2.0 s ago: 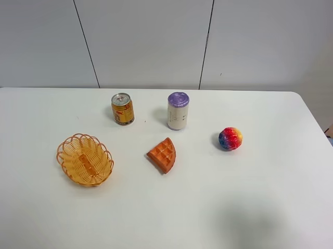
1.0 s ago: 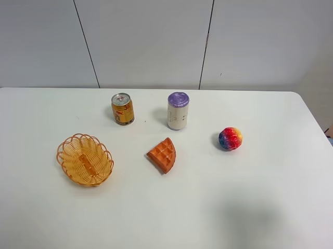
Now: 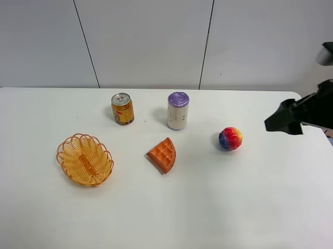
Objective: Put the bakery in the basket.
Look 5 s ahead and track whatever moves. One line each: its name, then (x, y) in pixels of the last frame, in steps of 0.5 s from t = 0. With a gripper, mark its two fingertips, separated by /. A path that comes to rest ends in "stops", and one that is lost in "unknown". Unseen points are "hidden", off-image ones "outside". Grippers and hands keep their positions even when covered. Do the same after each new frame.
brown waffle wedge: (163, 155) (163, 155) (163, 155) (163, 155) (163, 155) (163, 155) (163, 155) (163, 155) (163, 155) (162, 151) (149, 147)
black robot gripper: (295, 133)/(320, 127) (207, 130)/(228, 121) (170, 144)/(192, 133) (156, 156)/(181, 145) (154, 159)/(180, 149) (153, 161)/(179, 151) (152, 163)/(177, 153) (153, 164)/(176, 155) (155, 164)/(175, 155) (153, 160)/(174, 151) (139, 155)/(162, 146)

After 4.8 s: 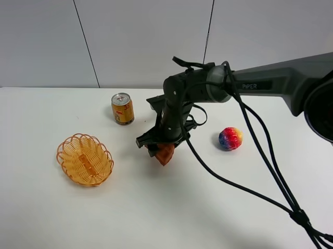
brown waffle wedge: (161, 148) (136, 146) (110, 143) (84, 141) (83, 151) (83, 156) (80, 157) stops
black robot gripper: (152, 156)/(174, 147) (126, 153)/(149, 144) (99, 151)/(124, 141) (73, 148)/(99, 138) (70, 158)/(96, 148) (71, 163)/(96, 152) (67, 163)/(97, 150) (66, 137)/(96, 121) (113, 42)/(151, 28) outside outside

